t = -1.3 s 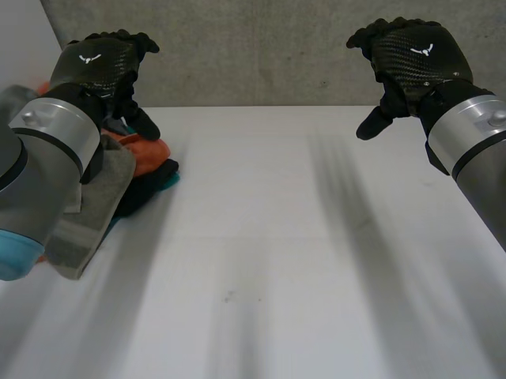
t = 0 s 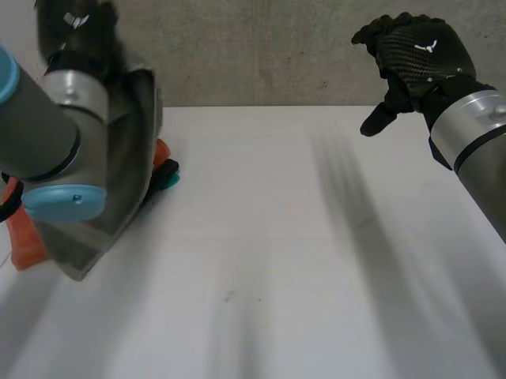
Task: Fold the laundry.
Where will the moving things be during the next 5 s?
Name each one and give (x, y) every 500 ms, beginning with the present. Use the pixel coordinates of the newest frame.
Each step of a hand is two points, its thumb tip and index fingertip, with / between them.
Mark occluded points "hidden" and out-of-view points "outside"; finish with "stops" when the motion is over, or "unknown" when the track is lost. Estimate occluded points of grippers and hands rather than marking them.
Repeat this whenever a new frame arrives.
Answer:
gray towel: (99, 168) (185, 190) (255, 204) (259, 188) (263, 195) (266, 202) (267, 206) (267, 206) (268, 207) (272, 199) (296, 242)
left robot hand: (129, 69)/(119, 48) (184, 91)/(184, 69) (229, 102)/(237, 78) (237, 69)/(247, 44) (214, 129)/(222, 101) (191, 188)/(197, 157) (180, 238)/(185, 193) (185, 274)/(186, 211) (189, 262)/(185, 214) (152, 236)/(156, 211) (156, 281)/(165, 264)
right robot hand: (364, 133)/(353, 41) (358, 175)/(349, 101) (344, 213)/(339, 153) (302, 235)/(305, 169) (336, 226)/(334, 179) (371, 218)/(362, 189) (383, 221)/(371, 198) (382, 231)/(369, 208) (382, 235)/(370, 212) (404, 224)/(390, 202) (454, 275)/(426, 253)

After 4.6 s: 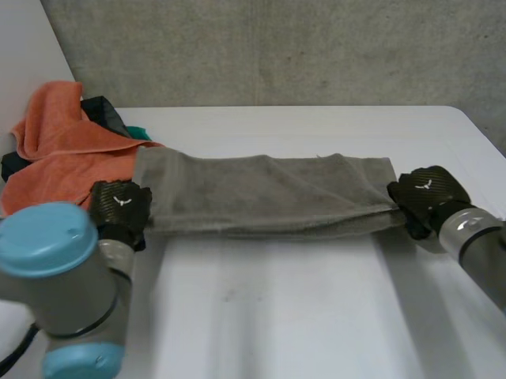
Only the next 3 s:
gray towel: (273, 197) (302, 253) (316, 220) (311, 217) (313, 218) (323, 222) (344, 225)
left robot hand: (143, 230)/(149, 210) (159, 294)/(169, 278) (196, 205)/(200, 189) (181, 178)/(187, 152) (168, 182)/(173, 157) (166, 187)/(173, 164) (155, 182)/(161, 157)
right robot hand: (409, 221)/(395, 200) (465, 289)/(434, 267) (407, 201)/(397, 186) (419, 183)/(395, 133) (457, 238)/(437, 189) (475, 212)/(464, 193) (425, 161)/(405, 136)

